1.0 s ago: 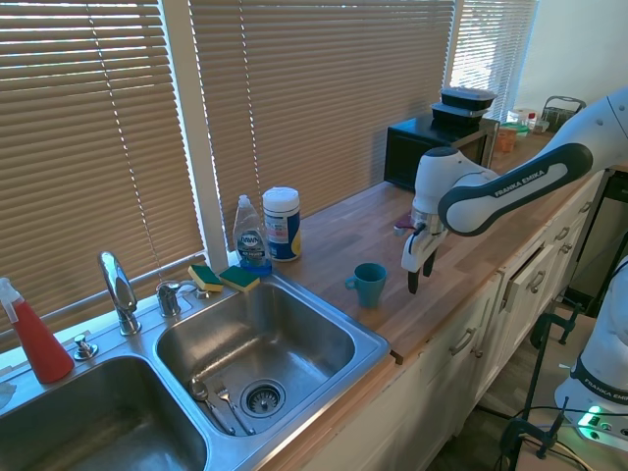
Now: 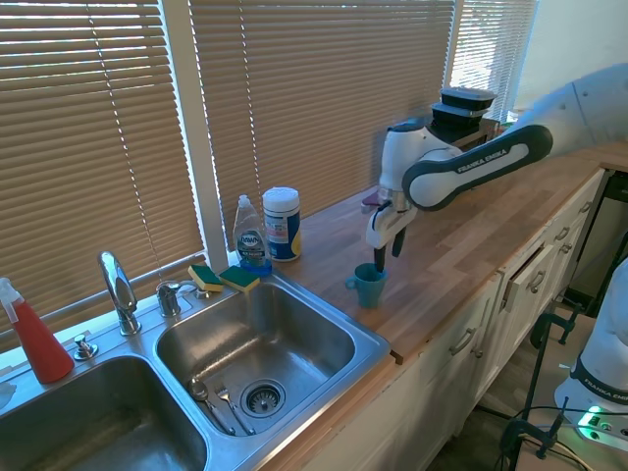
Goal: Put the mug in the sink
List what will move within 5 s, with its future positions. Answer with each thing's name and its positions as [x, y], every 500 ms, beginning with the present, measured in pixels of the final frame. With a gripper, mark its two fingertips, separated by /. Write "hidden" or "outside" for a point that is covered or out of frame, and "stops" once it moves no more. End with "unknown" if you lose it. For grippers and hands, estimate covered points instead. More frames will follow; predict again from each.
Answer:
teal mug: [368, 285] [368, 285] [368, 285] [368, 285] [364, 282] [351, 273] [314, 303] [276, 336] [259, 357] [261, 366] [263, 369]
gripper: [396, 253]/[381, 268] [386, 267]/[370, 281] [383, 273]/[369, 286] [377, 280]/[370, 287] [372, 283]/[370, 285] [358, 274]/[358, 275] [310, 288]/[310, 289] [274, 330]/[274, 330] [269, 357]/[269, 358] [273, 367]/[273, 367] [275, 369]/[275, 369]

